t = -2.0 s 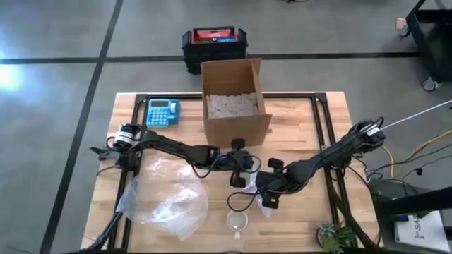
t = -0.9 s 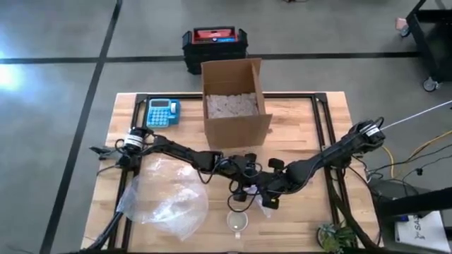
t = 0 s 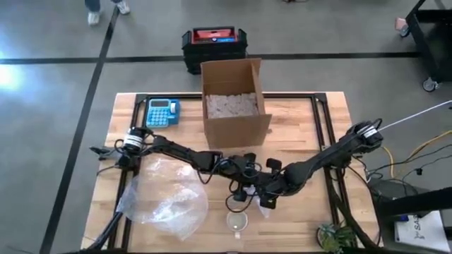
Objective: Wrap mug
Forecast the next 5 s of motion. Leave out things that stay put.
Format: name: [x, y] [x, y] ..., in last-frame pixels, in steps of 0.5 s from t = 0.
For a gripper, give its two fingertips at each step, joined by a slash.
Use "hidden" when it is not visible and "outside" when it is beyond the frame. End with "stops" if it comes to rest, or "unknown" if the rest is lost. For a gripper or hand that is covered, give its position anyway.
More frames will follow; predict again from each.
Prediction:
wrapped gray mug: [259, 188] [259, 188] hidden hidden hidden [259, 186] [257, 183] [254, 179] hidden hidden [254, 176]
bundled bubble wrap: [259, 192] [260, 192] [259, 191] [258, 189] [259, 189] [260, 189] [258, 186] [254, 180] [253, 179] [253, 179] [258, 182]
left gripper: [260, 182]/[258, 186] [260, 182]/[258, 186] [260, 182]/[258, 186] [260, 182]/[258, 186] [260, 182]/[258, 186] [260, 182]/[258, 186] [258, 179]/[256, 182] [254, 174]/[252, 178] stops
right gripper: [255, 184]/[255, 188] [262, 181]/[261, 186] [262, 186]/[262, 191] [256, 183]/[256, 188] [255, 180]/[255, 186] [256, 180]/[256, 186] [255, 179]/[254, 184] [251, 176]/[251, 181] [250, 177]/[249, 182] [248, 178]/[248, 183] [260, 173]/[260, 179]

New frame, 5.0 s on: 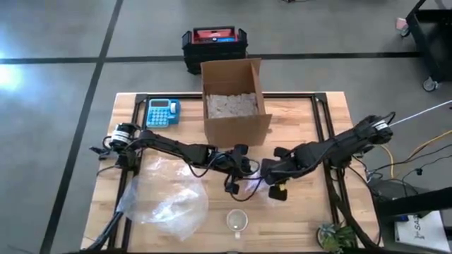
wrapped gray mug: [254, 176] [253, 176] [250, 176] [250, 176] [251, 176] [254, 177] [255, 170] [249, 141] [240, 102] [229, 93] [229, 94]
bundled bubble wrap: [258, 182] [254, 180] [251, 179] [248, 179] [249, 179] [252, 179] [253, 173] [247, 144] [239, 104] [229, 94] [224, 99]
open cardboard box: [234, 105] [234, 105] [234, 105] [234, 105] [234, 105] [234, 105] [234, 105] [233, 105] [232, 104] [222, 101] [219, 103]
left gripper: [251, 173]/[249, 176] [251, 173]/[249, 176] [251, 173]/[249, 176] [243, 169]/[241, 174] [235, 175]/[233, 185] [241, 177]/[240, 184] [241, 172]/[240, 177] [235, 144]/[235, 149] [230, 104]/[231, 109] [230, 92]/[230, 97] [229, 91]/[230, 101]
right gripper: [260, 173]/[260, 179] [251, 177]/[251, 182] [252, 172]/[252, 178] [264, 173]/[264, 178] [269, 179]/[269, 187] [267, 181]/[266, 188] [267, 181]/[266, 187] [268, 180]/[267, 186] [266, 180]/[266, 185] stops

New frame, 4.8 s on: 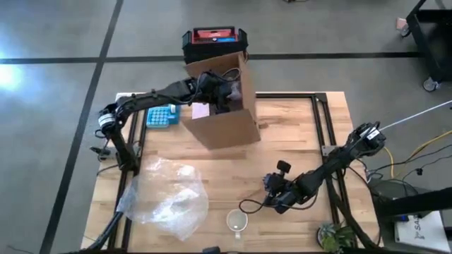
wrapped gray mug: [229, 94] hidden hidden [213, 112] stops
bundled bubble wrap: [229, 95] [217, 106] [212, 110] stops
clear bubble wrap sheet: [167, 198] [167, 198] [167, 198] [167, 198] [167, 198] [167, 196] [168, 194] [167, 190] [173, 186] [200, 184] [211, 183]
open cardboard box: [222, 102] [216, 106] stops
left gripper: [230, 92]/[232, 99] [226, 89]/[228, 103] [209, 110]/[210, 126] [183, 149]/[183, 162] [180, 173]/[176, 187] [187, 179]/[185, 187] [193, 175]/[194, 179] stops
right gripper: [263, 179]/[263, 184] [263, 179]/[263, 184] [263, 179]/[263, 184] [263, 179]/[263, 184] [251, 180]/[252, 187] [227, 182]/[228, 190] [208, 185]/[208, 193] [198, 180]/[198, 186] [208, 178]/[208, 182] [228, 159]/[228, 163] [247, 164]/[247, 168]

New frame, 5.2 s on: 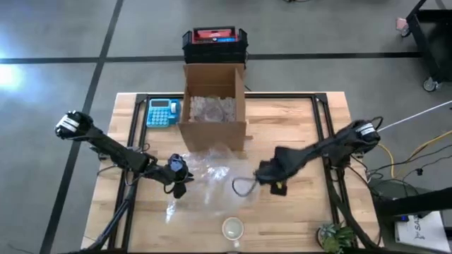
clear bubble wrap sheet: [211, 183] [207, 183] [189, 184] [217, 190] [226, 191] [230, 188] [229, 189] [225, 193] [225, 194] [227, 194] [230, 193]
left gripper: [194, 175]/[194, 179] [194, 175]/[194, 179] [192, 174]/[192, 179] [194, 175]/[194, 179] [193, 175]/[194, 179] [194, 176]/[194, 180] [200, 178]/[200, 183] [206, 181]/[205, 186] [196, 189]/[195, 193] [191, 190]/[189, 194] [191, 193]/[189, 197]
right gripper: [254, 172]/[255, 176] [244, 177]/[244, 191] [218, 180]/[218, 186] [252, 169]/[252, 174] [261, 171]/[261, 176] [264, 177]/[264, 181] [263, 180]/[263, 184] [262, 185]/[262, 191] [270, 182]/[270, 188] [274, 179]/[273, 185] [278, 178]/[277, 183]

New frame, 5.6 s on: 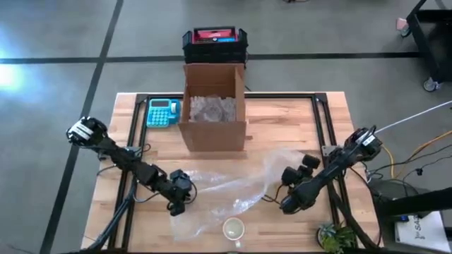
left gripper: [190, 197]/[188, 200] [190, 196]/[188, 199] [191, 193]/[189, 200] [193, 187]/[191, 204] [200, 184]/[198, 195] stops
right gripper: [284, 176]/[282, 181] [290, 180]/[288, 189] [290, 185]/[287, 198] [280, 193]/[276, 210] [253, 205]/[251, 222] [240, 209]/[240, 225] [228, 213]/[228, 228] [225, 213]/[225, 224] [225, 213]/[225, 222] [222, 206]/[222, 215] [219, 197]/[219, 206]

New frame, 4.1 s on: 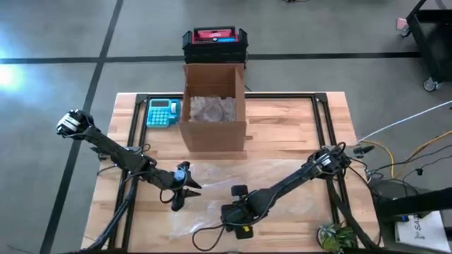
clear bubble wrap sheet: [240, 195] [240, 195] [240, 195] [240, 195] [240, 195] [240, 195] [238, 194] [235, 194] [226, 194] [215, 194] [211, 194]
left gripper: [202, 188]/[201, 195] [201, 187]/[200, 194] [200, 187]/[200, 194] [200, 187]/[199, 194] [200, 188]/[200, 195] [201, 188]/[200, 195] [201, 188]/[200, 195] [202, 185]/[202, 191] [210, 181]/[210, 188] [220, 183]/[220, 189] [224, 183]/[225, 190]
right gripper: [225, 213]/[225, 222] [221, 204]/[222, 213] [218, 195]/[219, 205] [221, 187]/[222, 196] [222, 184]/[223, 194] [225, 180]/[225, 193] [255, 182]/[254, 196] [276, 185]/[274, 197] [264, 185]/[266, 193] [241, 186]/[244, 190] [231, 187]/[232, 190]

